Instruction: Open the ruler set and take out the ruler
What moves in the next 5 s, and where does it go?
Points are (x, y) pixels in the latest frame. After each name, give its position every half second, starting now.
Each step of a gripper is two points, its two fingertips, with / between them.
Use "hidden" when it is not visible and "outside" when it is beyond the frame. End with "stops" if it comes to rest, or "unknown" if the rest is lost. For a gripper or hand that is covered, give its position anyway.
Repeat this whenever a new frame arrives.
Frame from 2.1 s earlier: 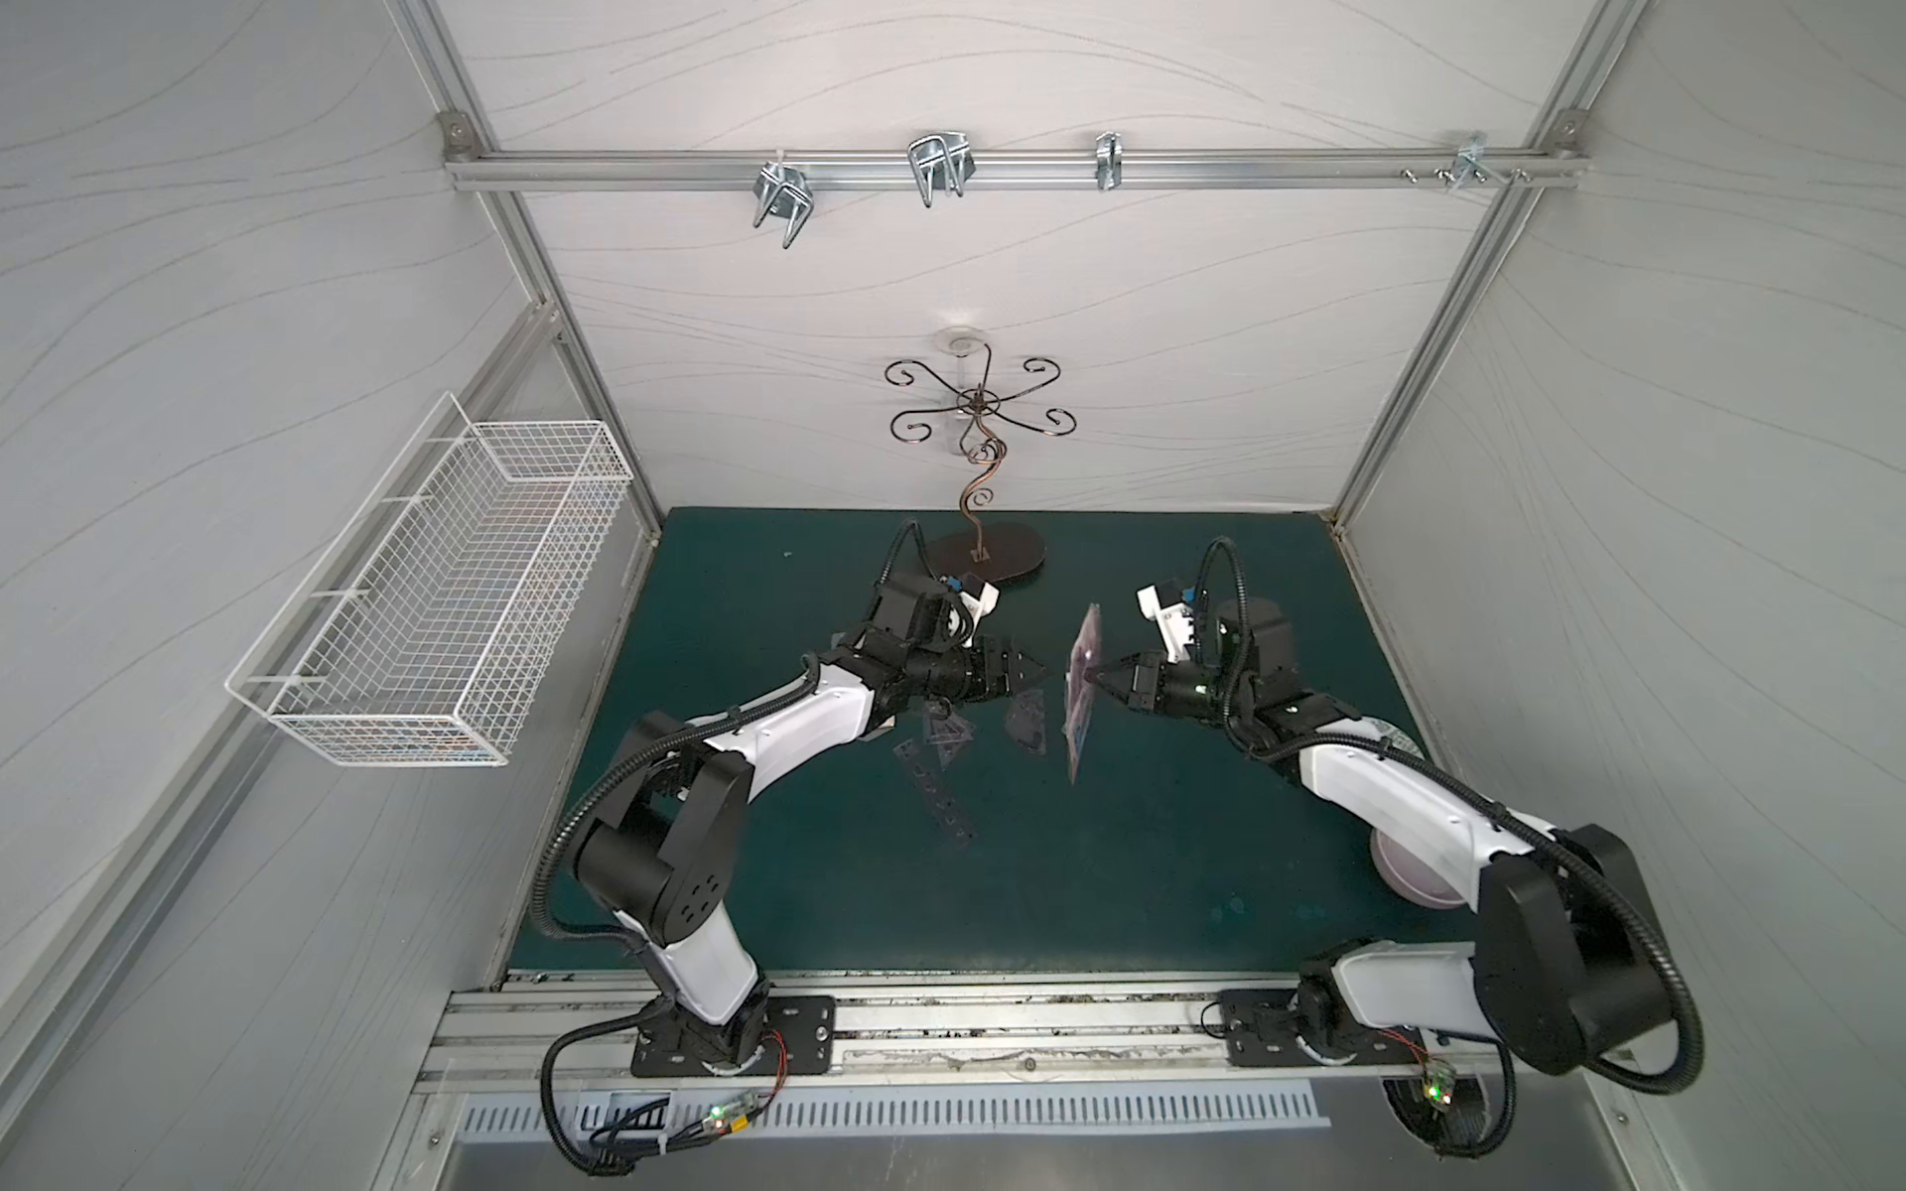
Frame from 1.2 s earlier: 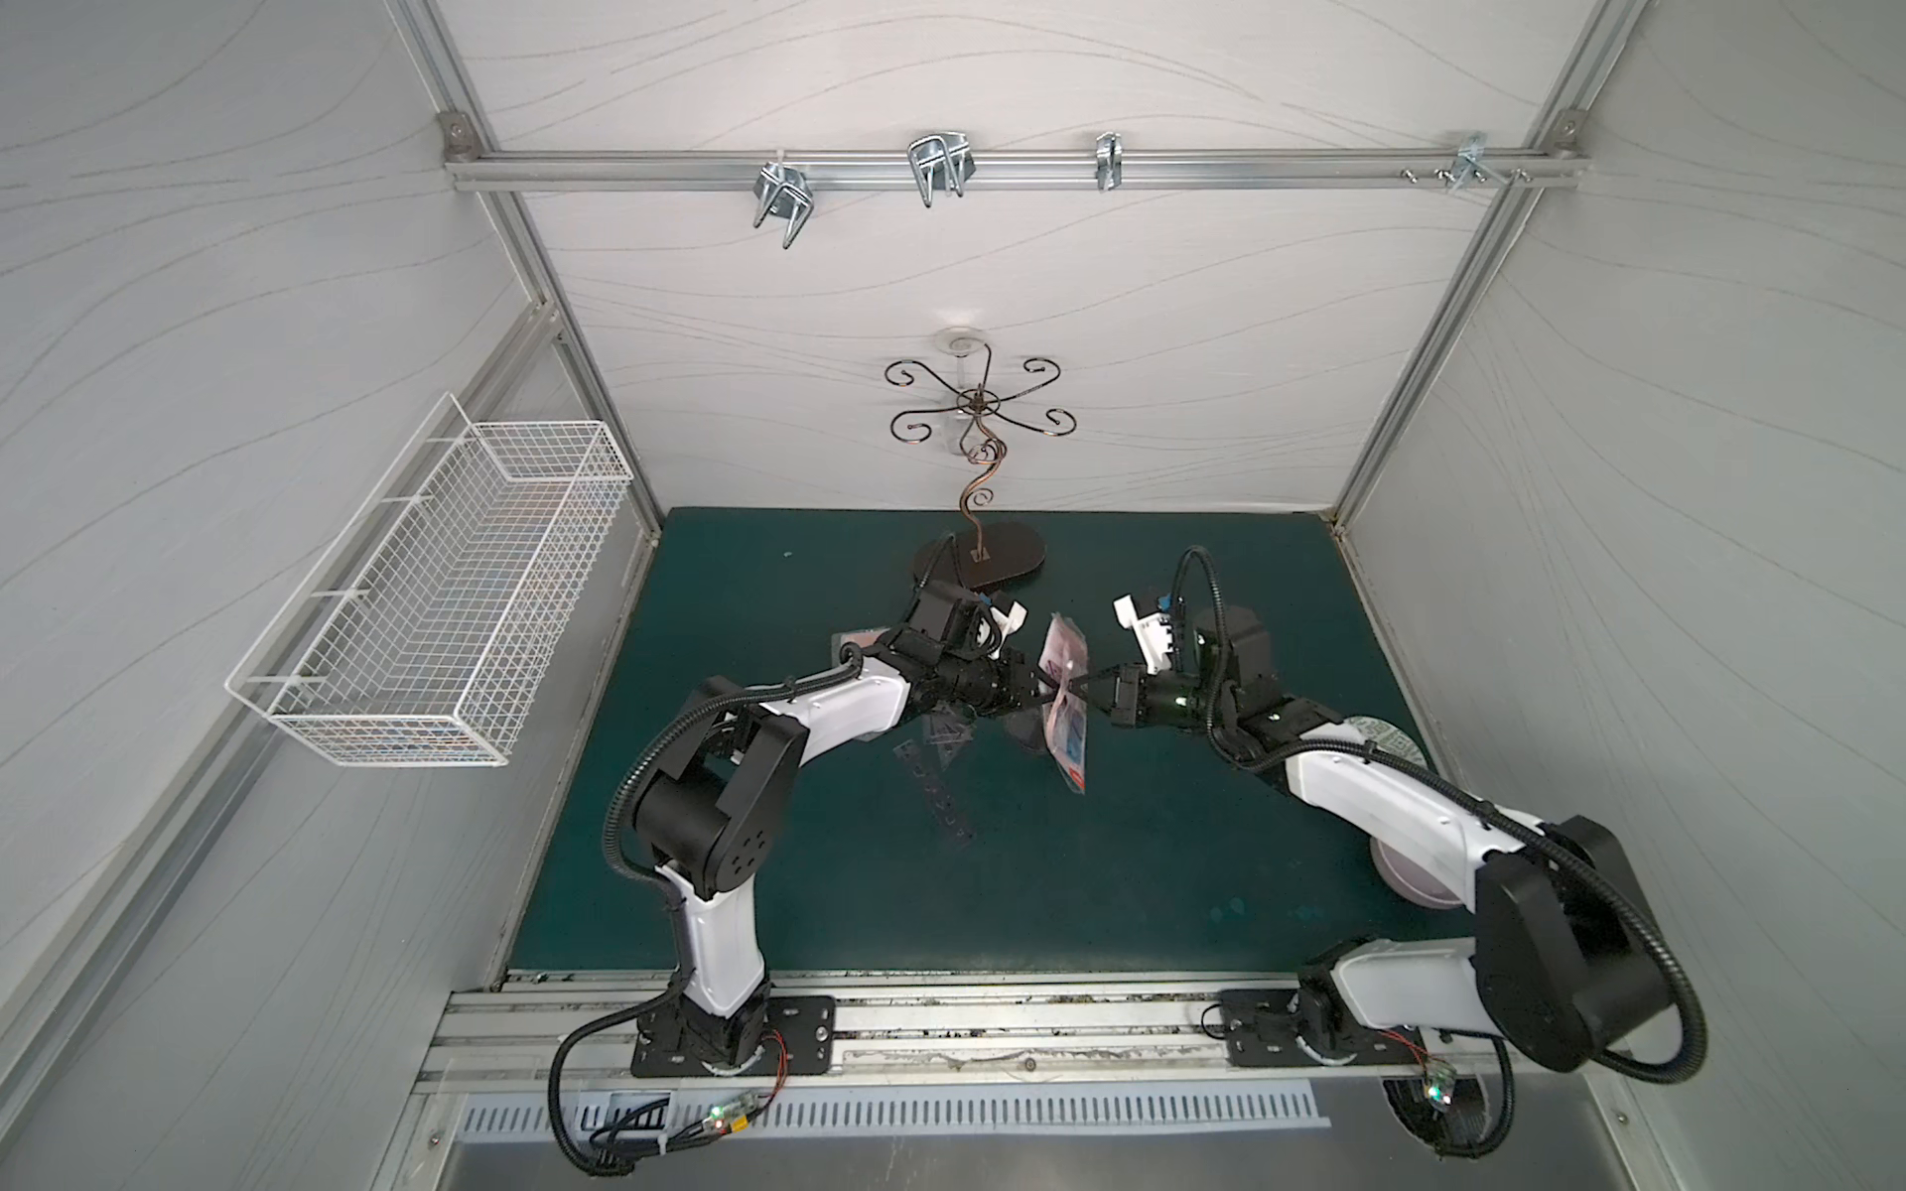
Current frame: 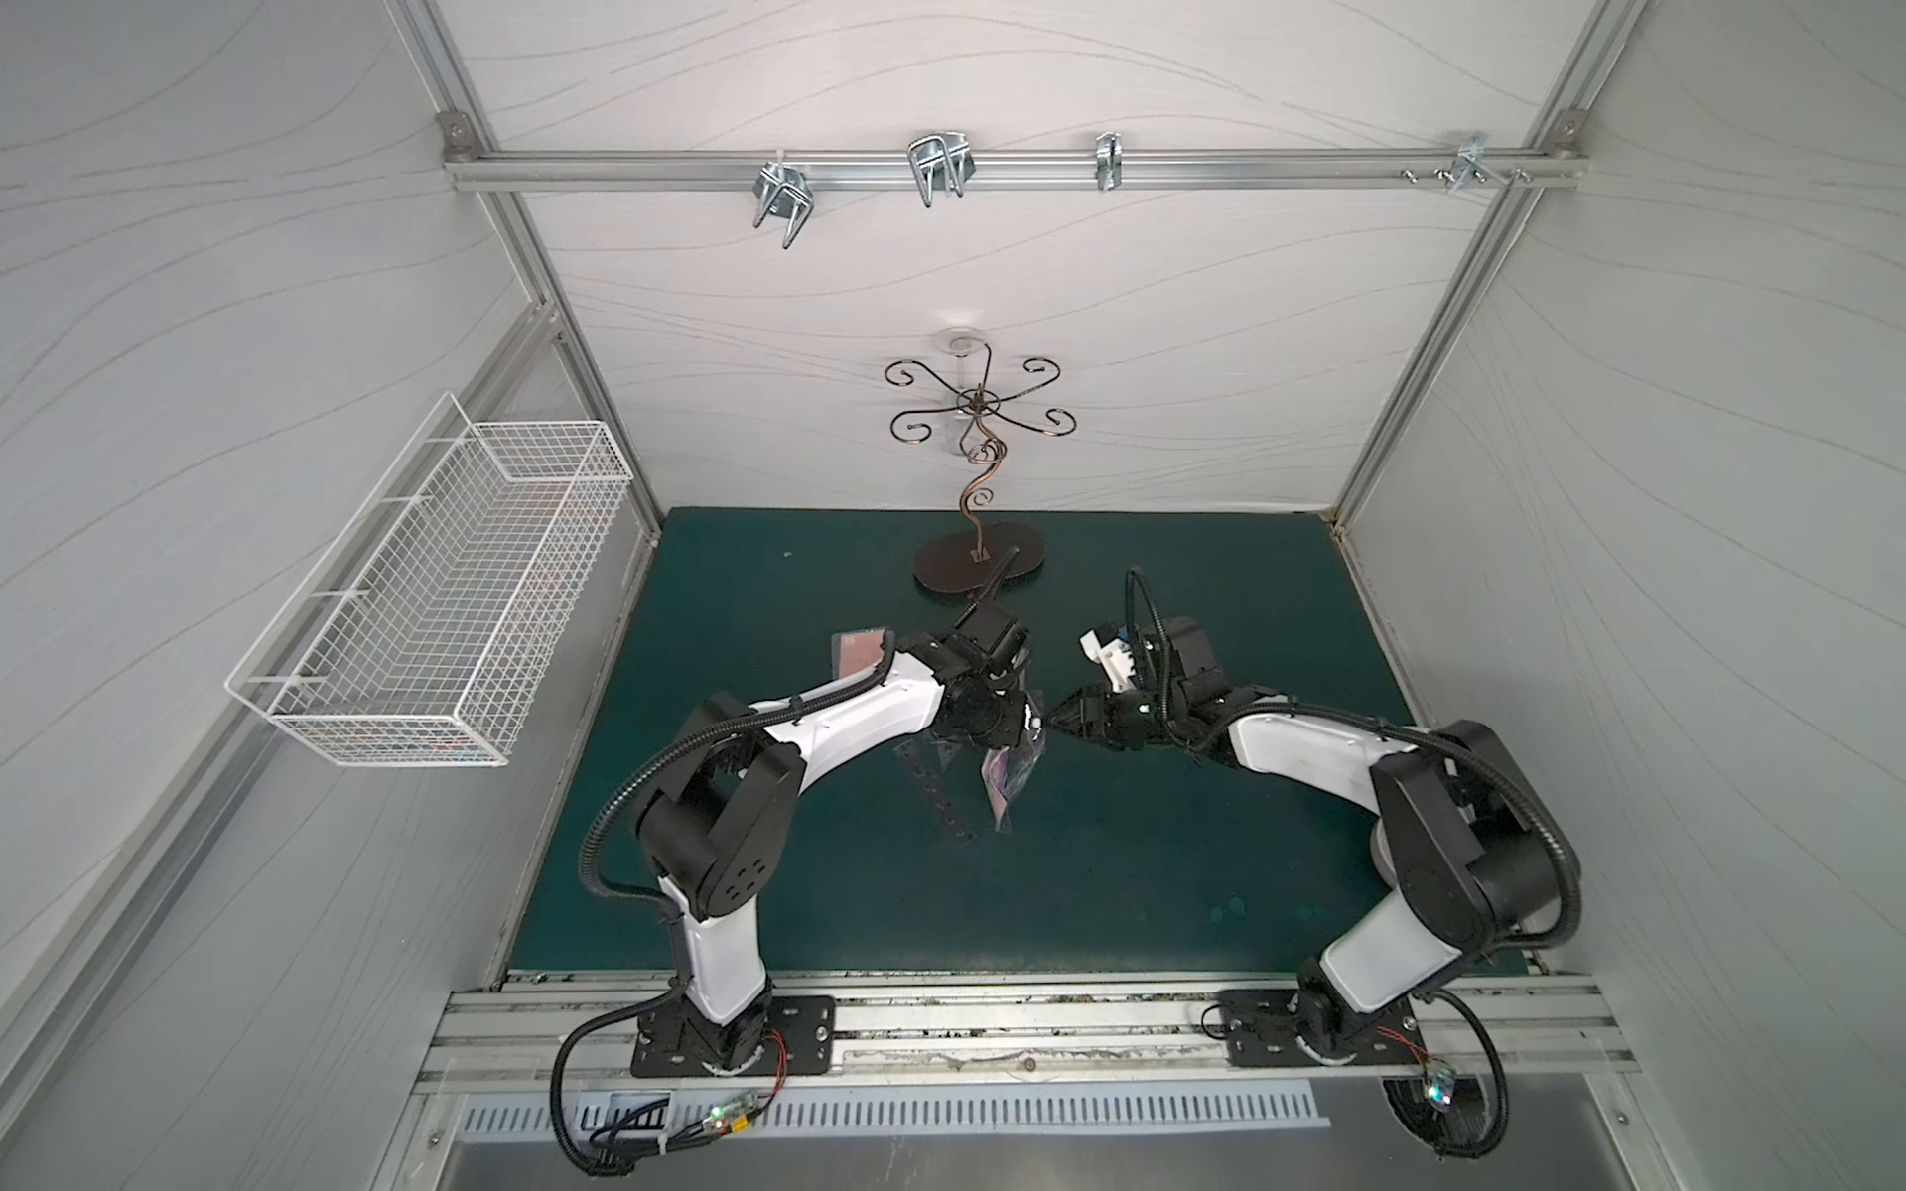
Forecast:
pink ruler set pouch: (1012, 747) (1033, 747) (1042, 751) (1044, 754) (1051, 759) (1051, 759) (1049, 759) (1046, 757) (1032, 751) (1020, 743) (1018, 738)
blue transparent ruler: (1016, 756) (1036, 759) (1042, 762) (1045, 763) (1054, 765) (1054, 765) (1054, 763) (1067, 744) (1113, 687) (1125, 720) (1116, 726)
left gripper: (1021, 724)/(1016, 732) (1051, 732)/(1045, 738) (1060, 735)/(1054, 741) (1058, 735)/(1052, 741) (1060, 735)/(1054, 741) (1058, 735)/(1052, 741) (1055, 738)/(1049, 744) (1052, 738)/(1046, 744) (1044, 733)/(1037, 739) (1035, 727)/(1029, 733) (1030, 724)/(1024, 729)
right gripper: (1045, 715)/(1048, 724) (1096, 658)/(1096, 667) (1082, 683)/(1083, 693) (1064, 716)/(1067, 728) (1066, 732)/(1072, 743) (1066, 727)/(1072, 739) (1066, 729)/(1072, 738) (1079, 693)/(1082, 702) (1120, 654)/(1123, 663) (1123, 693)/(1126, 702) (1110, 695)/(1113, 704)

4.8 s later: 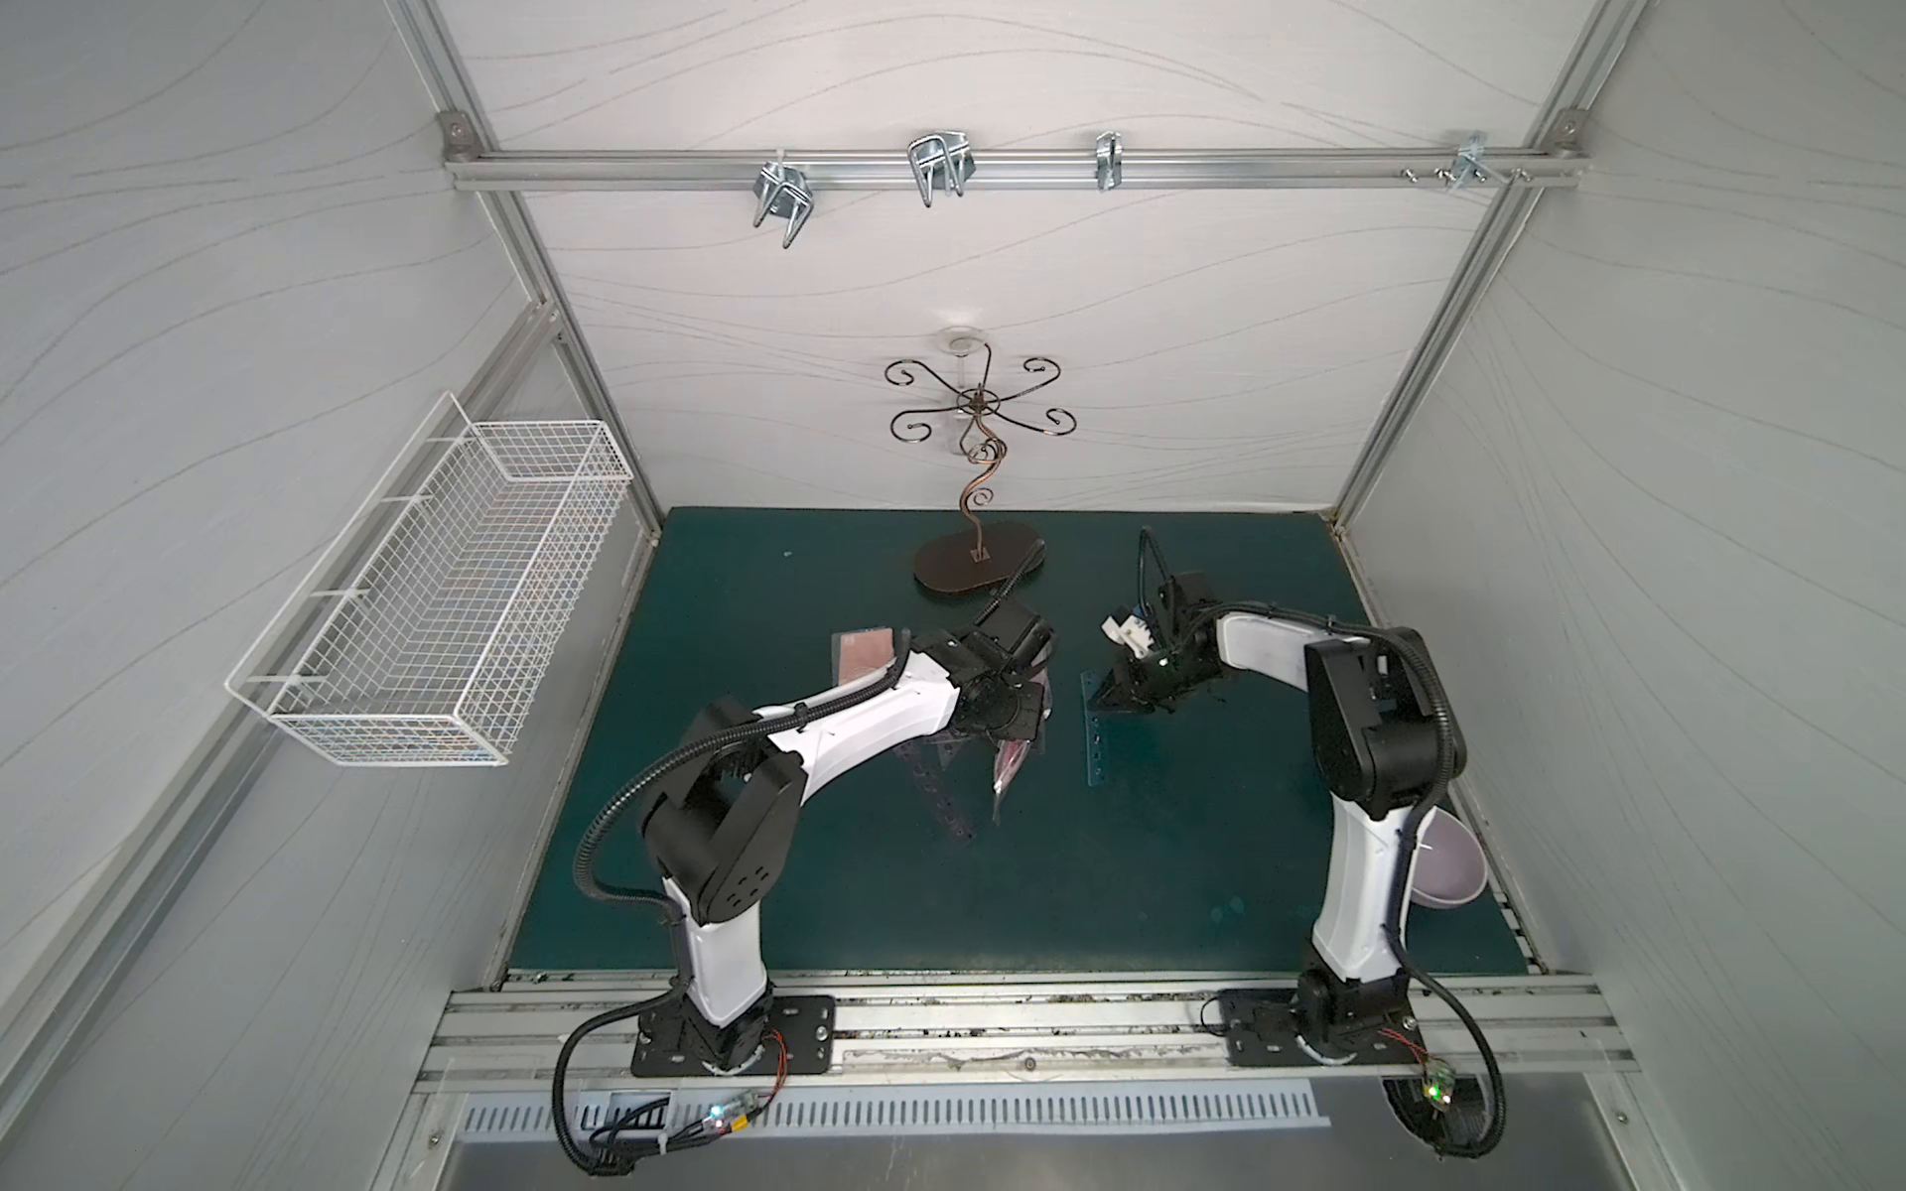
blue transparent ruler: (1096, 729) (1145, 721) (1179, 703) (1173, 700) (1173, 700) hidden hidden hidden hidden hidden hidden
right gripper: (1090, 700)/(1093, 709) (1139, 689)/(1142, 697) (1173, 673)/(1179, 679) (1170, 667)/(1185, 676) (1099, 658)/(1102, 667) (1065, 680)/(1068, 691) (1044, 709)/(1048, 721) (1046, 732)/(1051, 744) stops

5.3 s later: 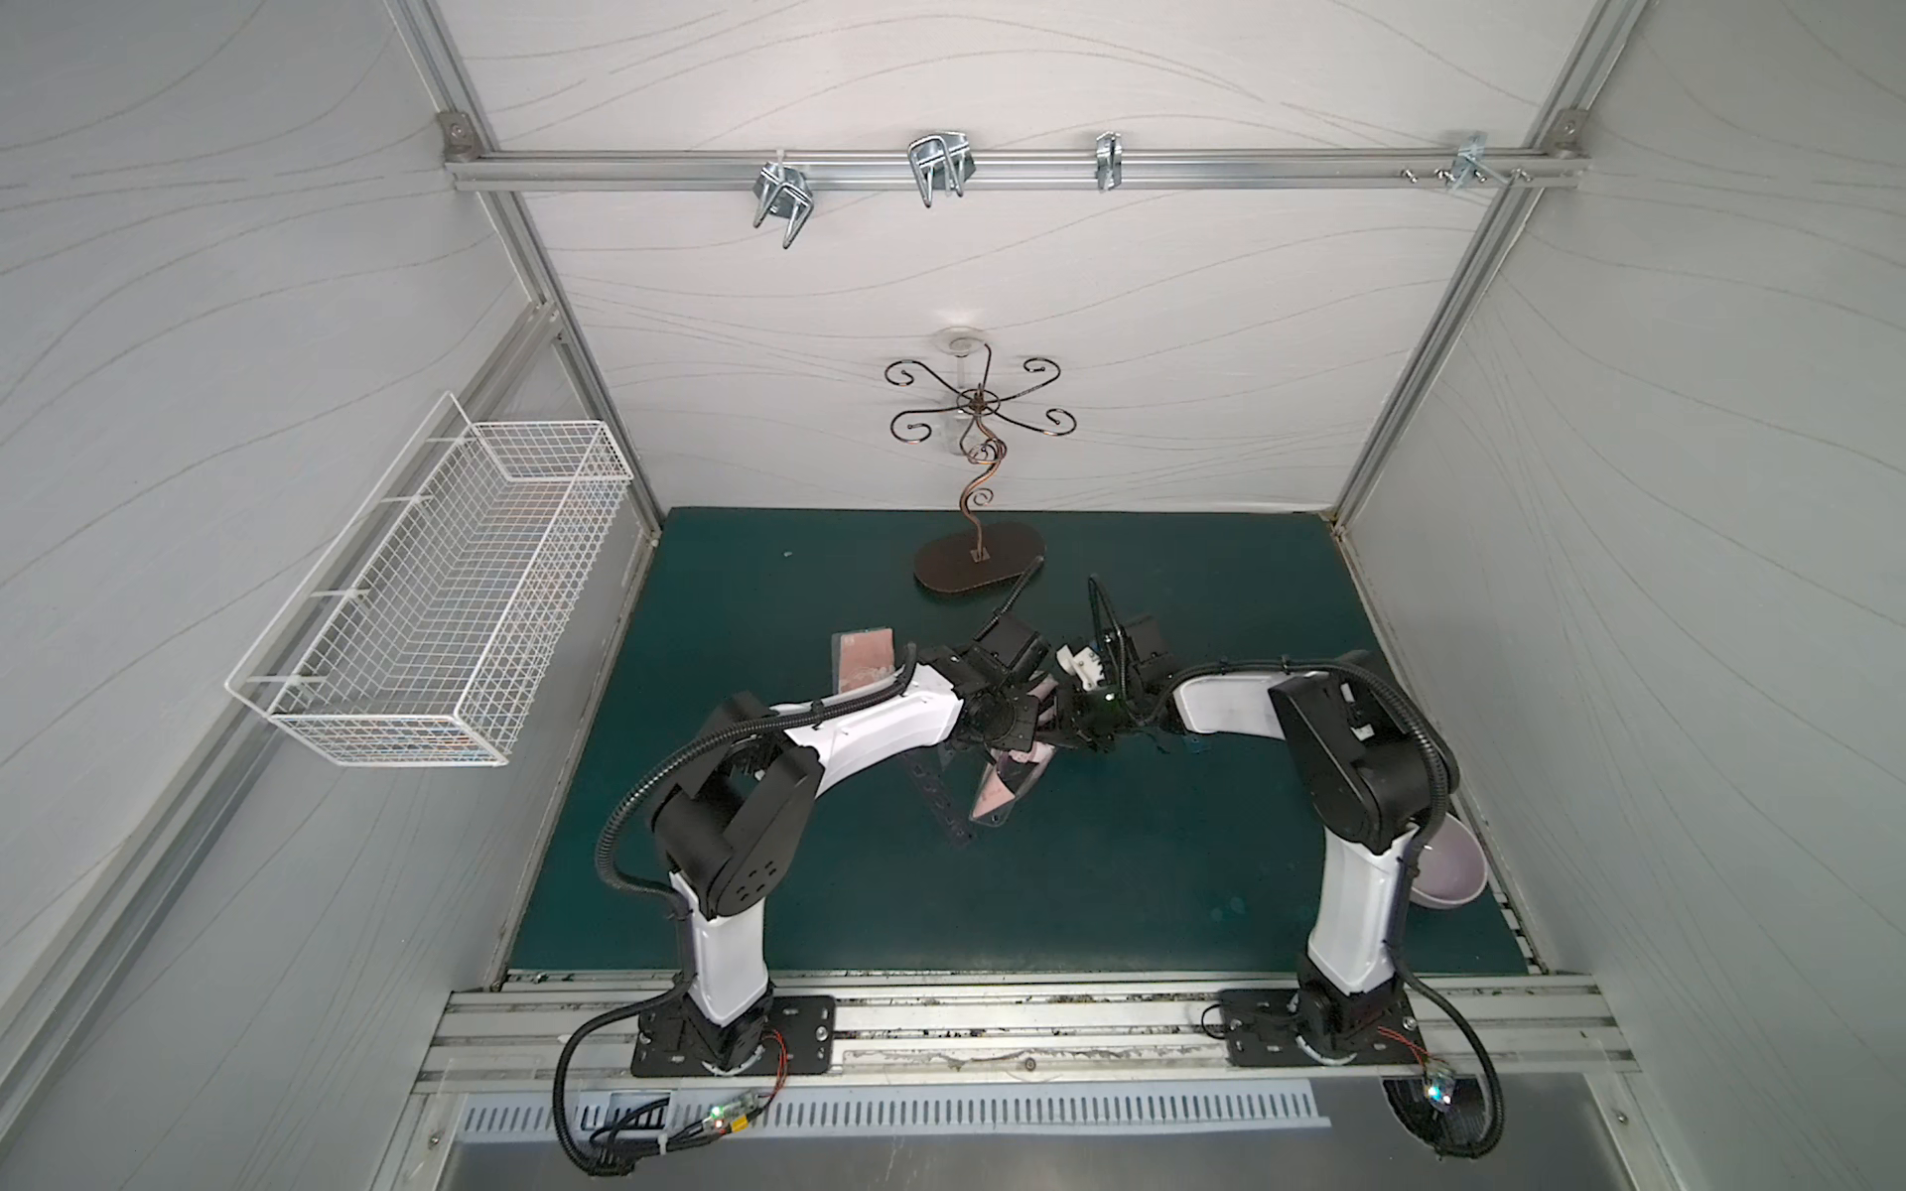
left gripper: (1028, 735)/(1021, 741) (1028, 732)/(1021, 738) (1033, 741)/(995, 759) (998, 727)/(965, 744) (976, 728)/(954, 745) (988, 737)/(974, 752) (995, 734)/(989, 745) (994, 738)/(988, 747) (991, 738)/(985, 747) (992, 728)/(987, 737) (1001, 702)/(997, 713)

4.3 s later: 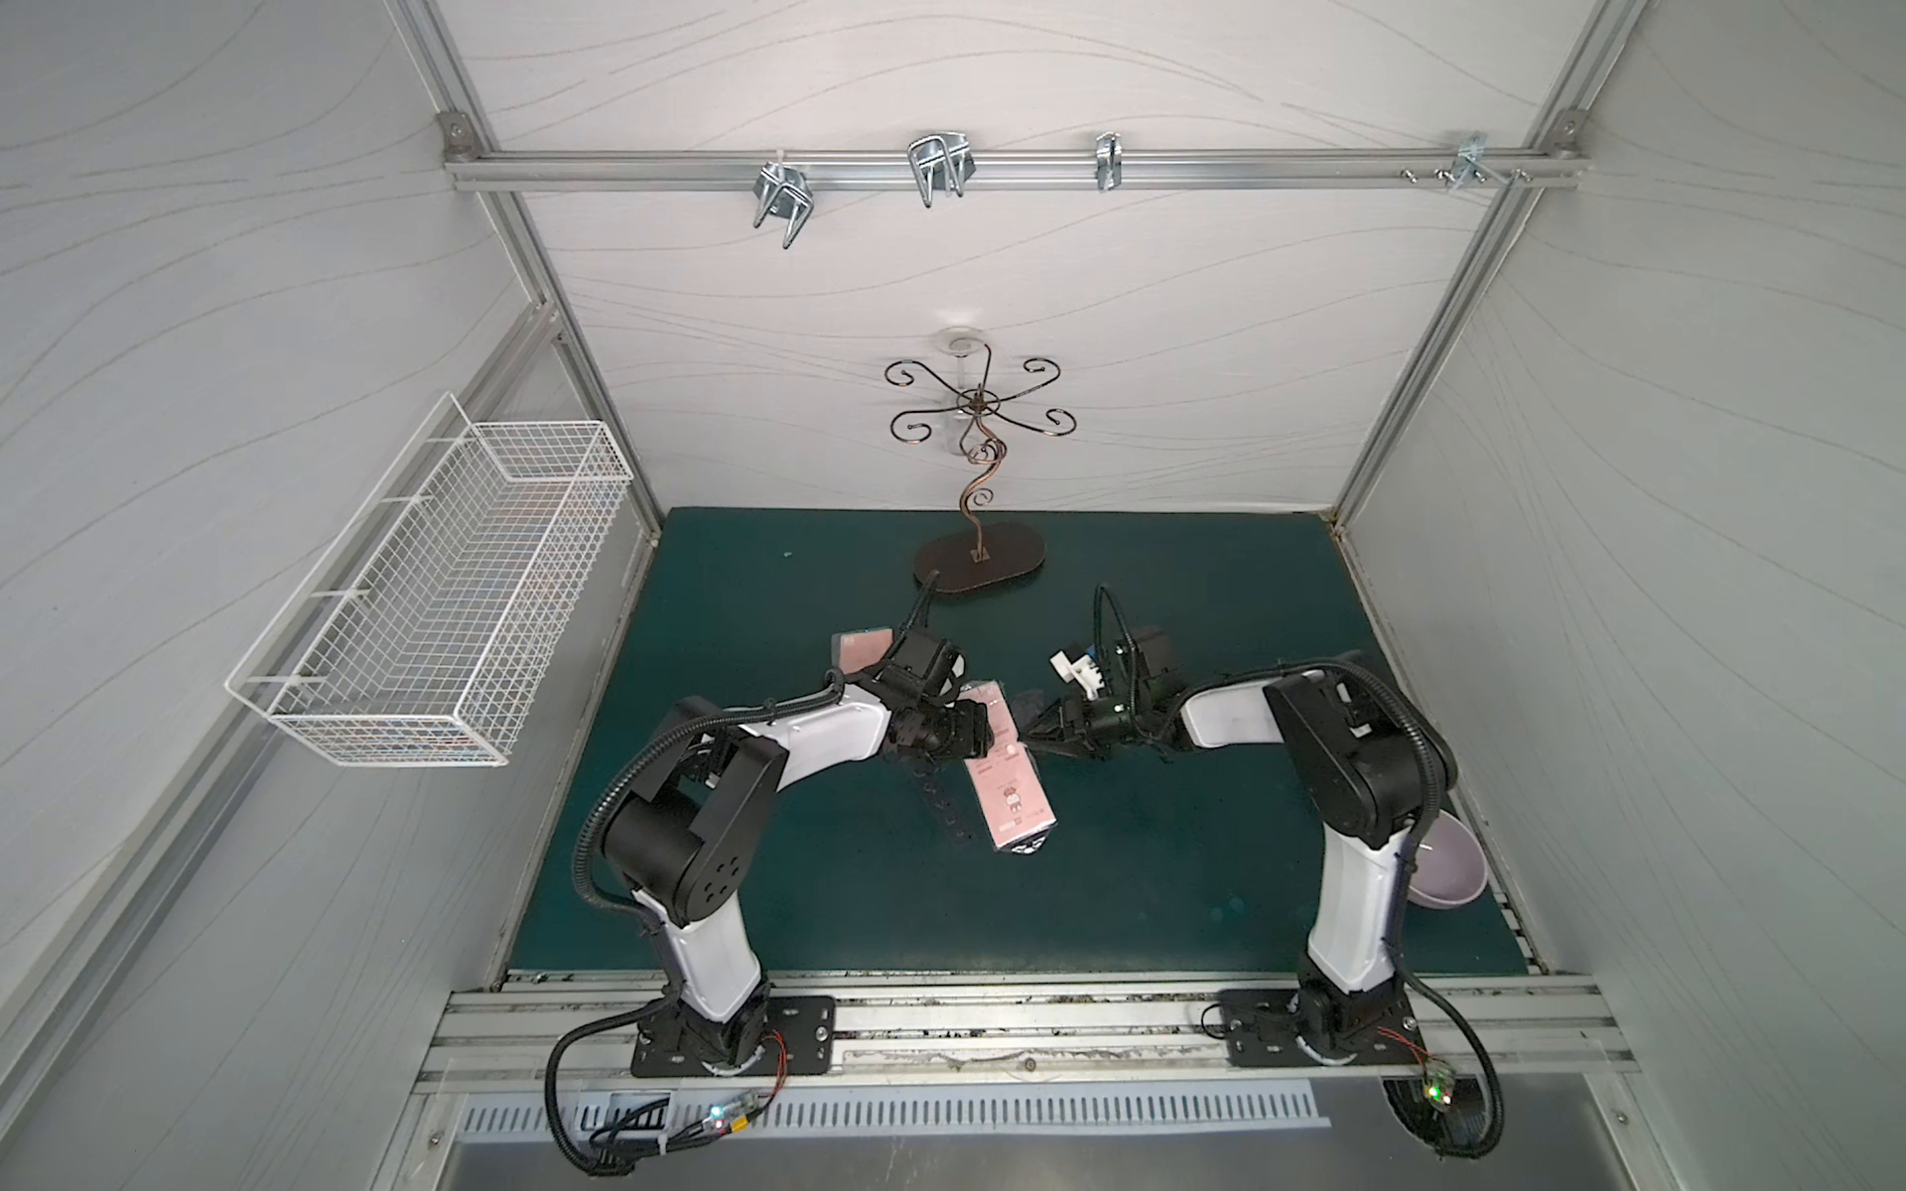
left gripper: (989, 738)/(983, 747) (997, 712)/(993, 723) (1006, 686)/(1003, 698) (1015, 690)/(1010, 702) (1001, 725)/(995, 735) (993, 748)/(987, 757) (1002, 743)/(996, 752) (1006, 729)/(1000, 738) stops
right gripper: (1019, 729)/(1024, 741) (1017, 725)/(1024, 739) (1016, 720)/(1024, 736) (1024, 732)/(1035, 752) (1048, 745)/(1057, 760) (1054, 761)/(1060, 773) (1035, 763)/(1040, 772) (1014, 755)/(1022, 766) (1014, 756)/(1024, 769) (1018, 760)/(1030, 774) (1019, 775)/(1032, 791)

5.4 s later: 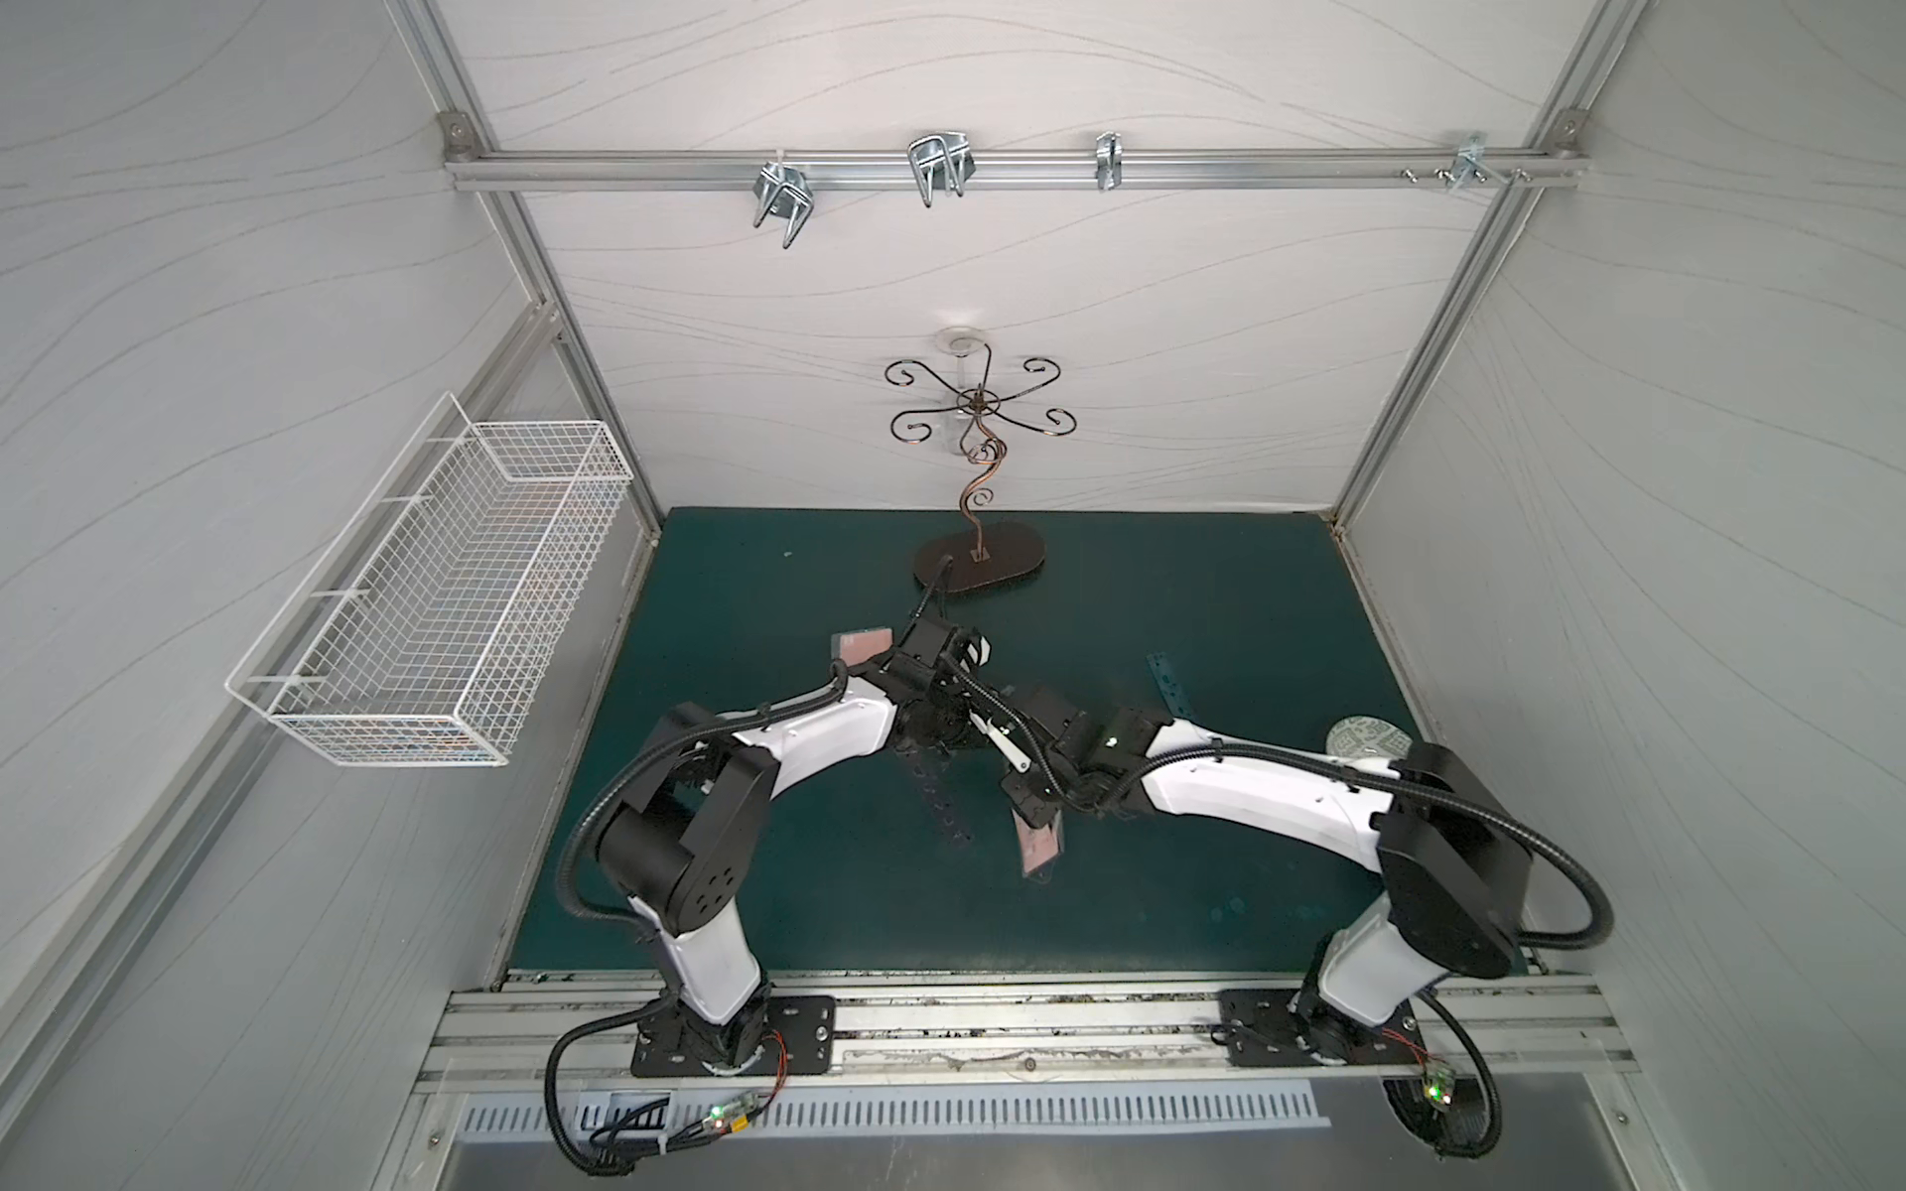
left gripper: (992, 727)/(986, 735) (1012, 714)/(1007, 724) (1028, 704)/(1022, 715) (1012, 712)/(1007, 721) (1008, 713)/(1002, 724) stops
right gripper: (1016, 798)/(1030, 816) (1038, 800)/(1054, 819) (1055, 801)/(1073, 822) (1040, 798)/(1058, 822) (1076, 731)/(1090, 752) (1057, 700)/(1066, 715) (1012, 737)/(1019, 749) (1010, 751)/(1019, 763) (1020, 746)/(1027, 758) (1018, 753)/(1025, 765) (1004, 761)/(1013, 773)

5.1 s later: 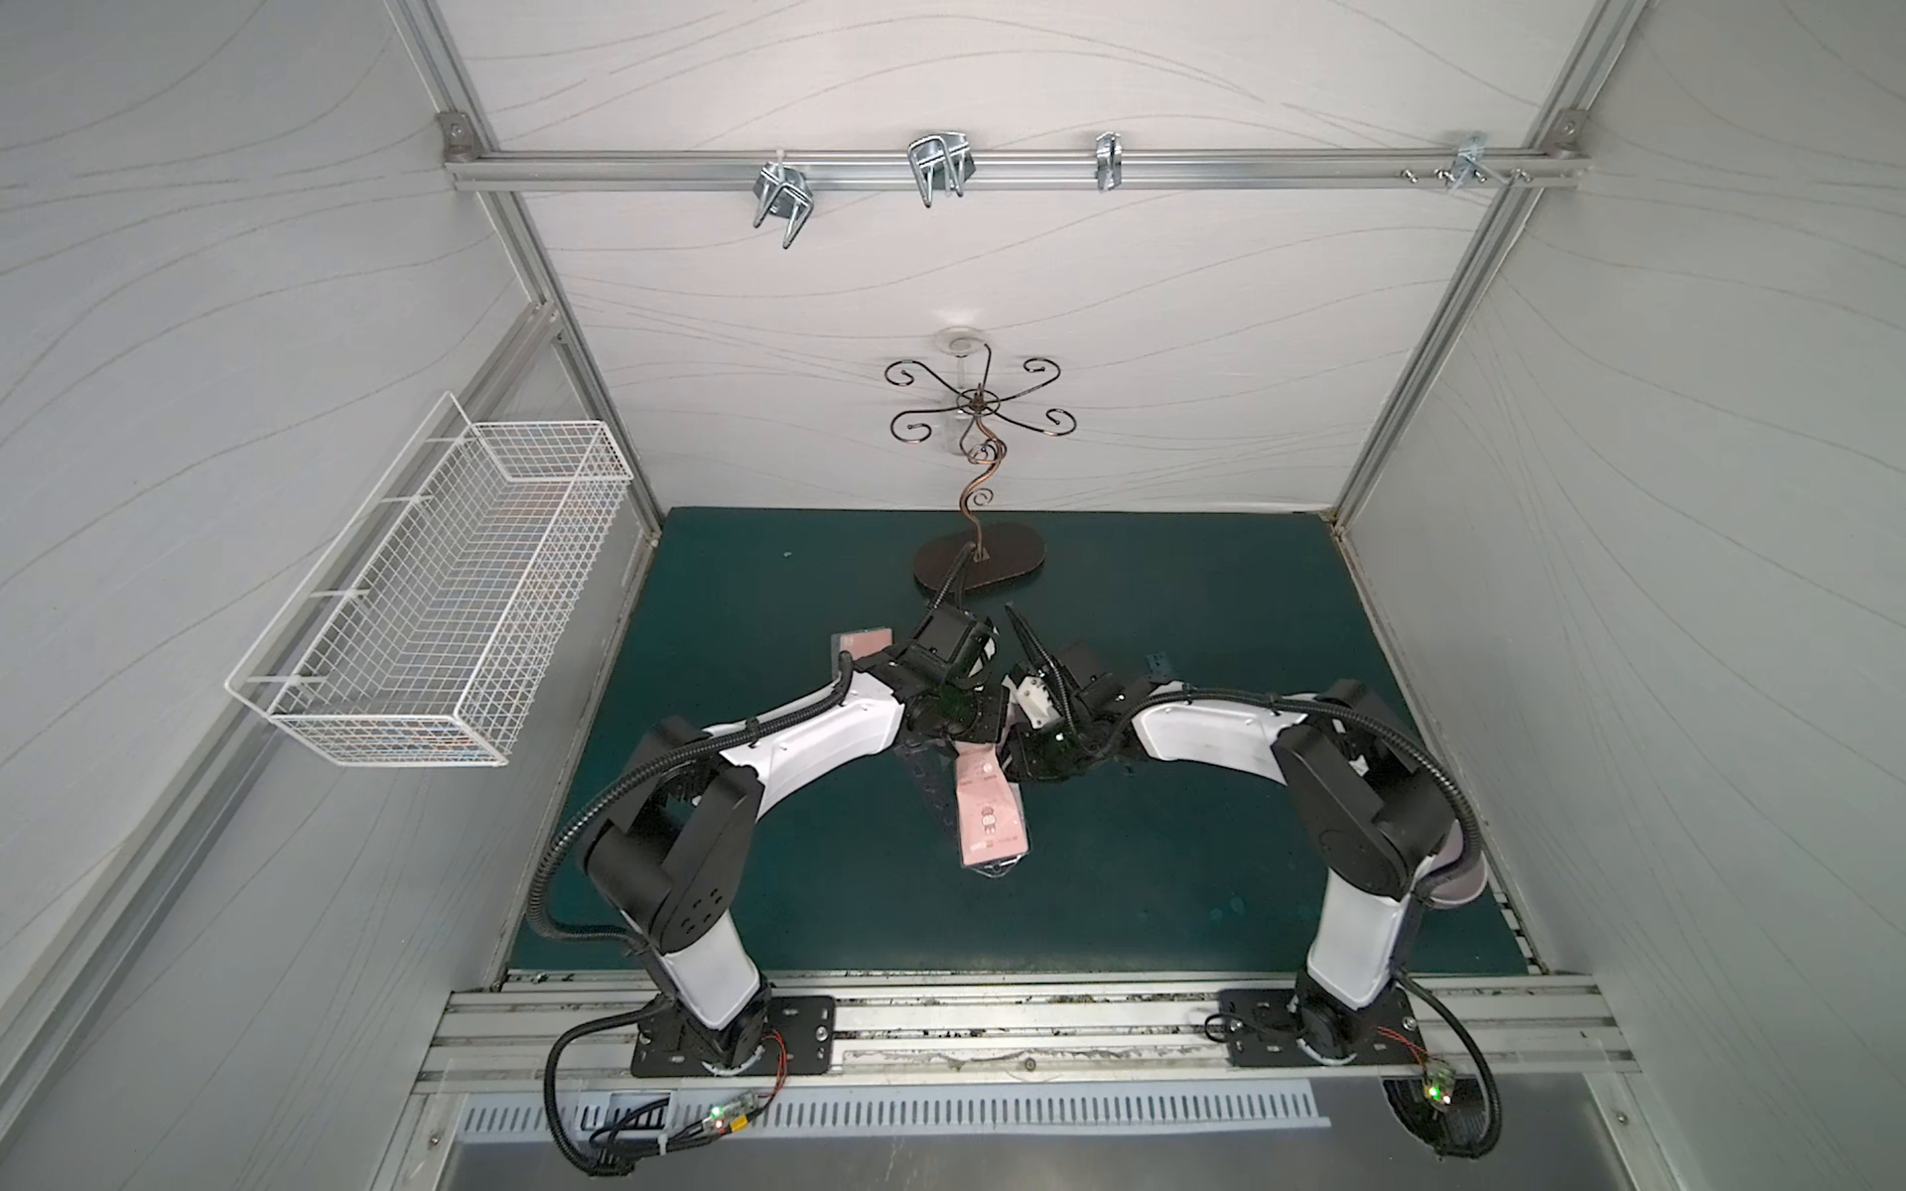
pink ruler set pouch: (989, 786) (1007, 782) (1018, 774) (1026, 764) (995, 774) (998, 768) (1001, 768) (1001, 768) (1001, 769) (1005, 771) (1029, 771)
clear triangular set square: hidden hidden hidden (1030, 756) (1075, 727) (1126, 744) (1147, 741) stops
right gripper: (1001, 762)/(1010, 774) (1007, 738)/(1014, 750) (1020, 724)/(1025, 735) (1036, 716)/(1040, 725) (1084, 688)/(1087, 694) (1129, 706)/(1132, 715) (1153, 706)/(1158, 715) (1117, 670)/(1121, 684) (1044, 716)/(1048, 730) (1005, 746)/(1014, 758) (1011, 755)/(1020, 766)

